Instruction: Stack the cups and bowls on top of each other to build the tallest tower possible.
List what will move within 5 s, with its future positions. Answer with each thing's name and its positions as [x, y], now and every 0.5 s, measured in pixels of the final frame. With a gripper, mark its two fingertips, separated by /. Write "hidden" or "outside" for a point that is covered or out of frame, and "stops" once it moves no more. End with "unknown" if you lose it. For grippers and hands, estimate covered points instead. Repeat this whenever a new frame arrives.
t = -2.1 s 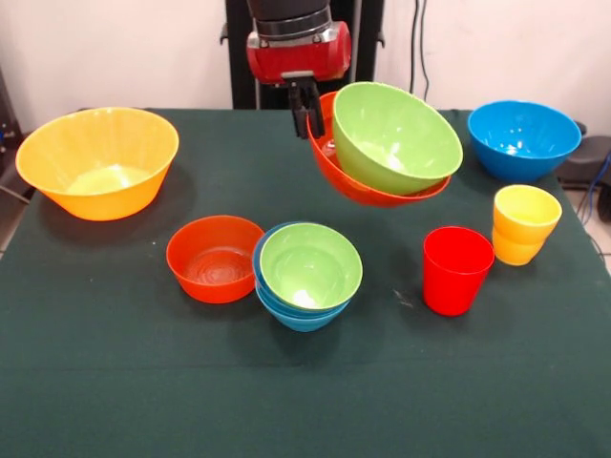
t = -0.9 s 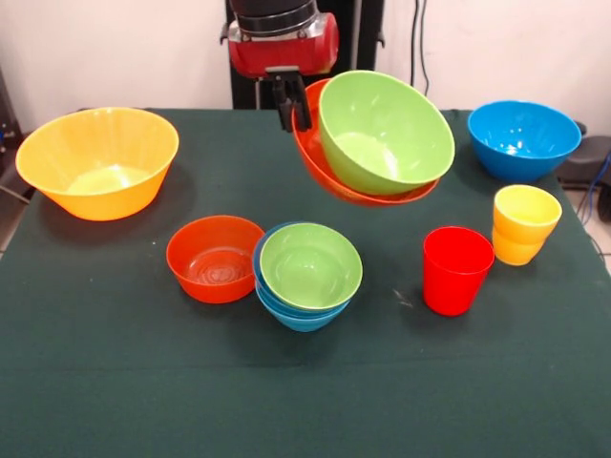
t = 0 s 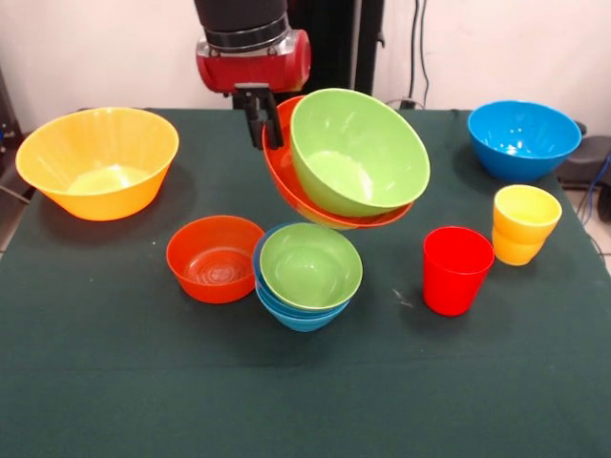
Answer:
large orange-red bowl: [334, 163] [320, 162] [311, 184] [320, 224] [336, 241] [333, 241] [324, 240] [322, 241] [328, 243] [330, 244] [324, 242]
large green bowl: [359, 153] [346, 151] [337, 174] [347, 213] [362, 229] [359, 230] [348, 230] [345, 230] [349, 233] [351, 235] [344, 232]
gripper: [276, 148]/[276, 148] [262, 147]/[262, 147] [247, 158]/[247, 158] [248, 196]/[248, 196] [270, 226]/[270, 226] [269, 227]/[269, 227] [260, 225]/[260, 225] [258, 219]/[258, 219] [266, 220]/[266, 220] stops

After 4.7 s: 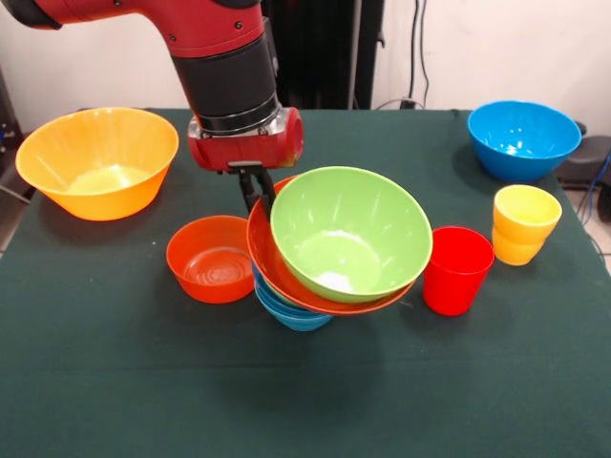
large orange-red bowl: [330, 244] [319, 240] [310, 236] [312, 237] [312, 239] [305, 238] [303, 235] stops
large green bowl: [351, 235] [339, 231] [329, 225] [330, 227] [329, 231] [318, 227] [314, 222] [315, 223] stops
gripper: [271, 221]/[271, 221] [264, 217]/[264, 217] [252, 213]/[252, 213] [249, 212]/[249, 212] [264, 212]/[230, 213] [262, 212]/[227, 213] [259, 213]/[224, 214] [255, 210]/[221, 210] [251, 180]/[215, 181] [250, 163]/[213, 163] [255, 156]/[218, 157]

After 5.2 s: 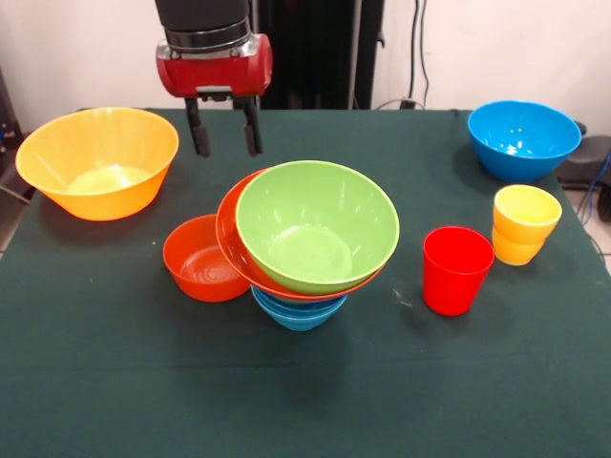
gripper: [253, 155]/[217, 156] [244, 147]/[208, 147] [249, 114]/[213, 114] [293, 57]/[251, 57] [422, 29]/[378, 31] [486, 47]/[443, 47] [450, 94]/[410, 91] [427, 133]/[390, 129] [442, 144]/[406, 139] [448, 147]/[413, 141] [452, 157]/[416, 149]

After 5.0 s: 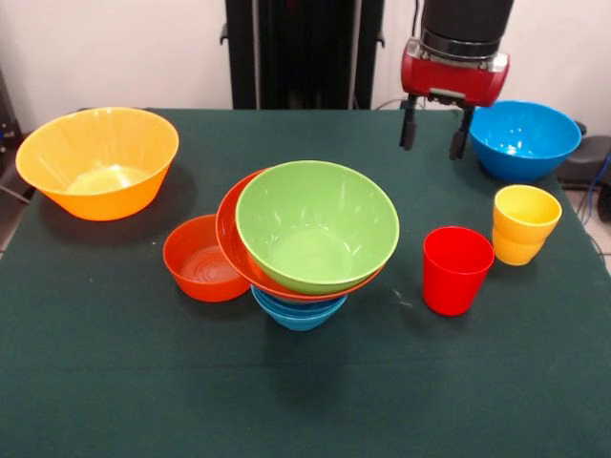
gripper: [455, 158]/[419, 151] [488, 169]/[450, 161] [505, 174]/[466, 166] [500, 173]/[461, 164] [494, 181]/[455, 171] [500, 190]/[461, 179] [510, 209]/[471, 197] [503, 225]/[463, 213] [476, 232]/[437, 220] [466, 250]/[428, 236] [470, 259]/[433, 245]

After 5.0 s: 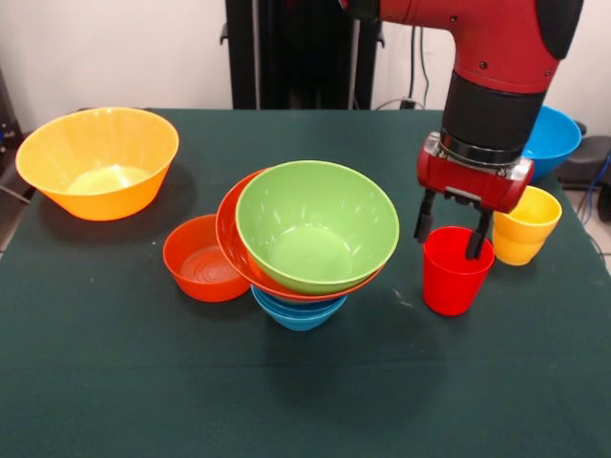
red cup: [456, 270] [456, 270] [456, 270] [456, 270] [456, 270] [456, 270] [456, 268] [454, 251] [457, 245] [447, 239] [429, 244]
gripper: [467, 257]/[430, 244] [484, 258]/[447, 245] [504, 255]/[466, 243] [509, 259]/[471, 247] [512, 268]/[473, 255] [507, 277]/[470, 265] [500, 273]/[464, 261] [507, 260]/[473, 248] [516, 260]/[481, 248] [497, 269]/[464, 256] [478, 273]/[446, 260]

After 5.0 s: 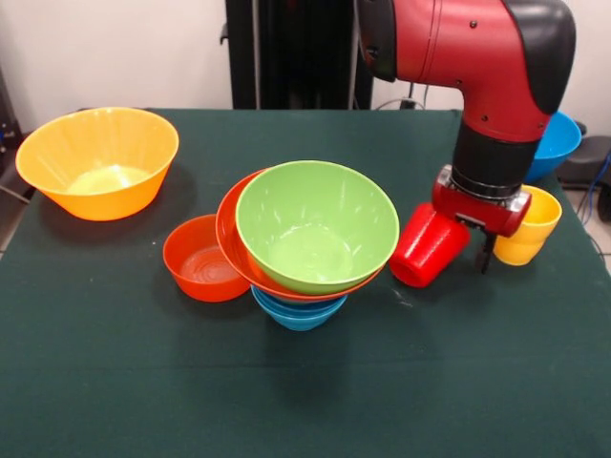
red cup: [429, 244] [423, 253] [422, 253] [423, 252] [450, 225] [461, 199] [461, 174] [422, 136] [384, 97] [376, 78] [386, 83]
gripper: [478, 273]/[446, 260] [457, 265]/[455, 264] [456, 263]/[454, 263] [455, 257]/[455, 257] [483, 233]/[483, 233] [499, 203]/[499, 203] [507, 183]/[507, 183] [469, 145]/[469, 145] [422, 99]/[422, 99] [415, 70]/[415, 70] [434, 82]/[434, 82]

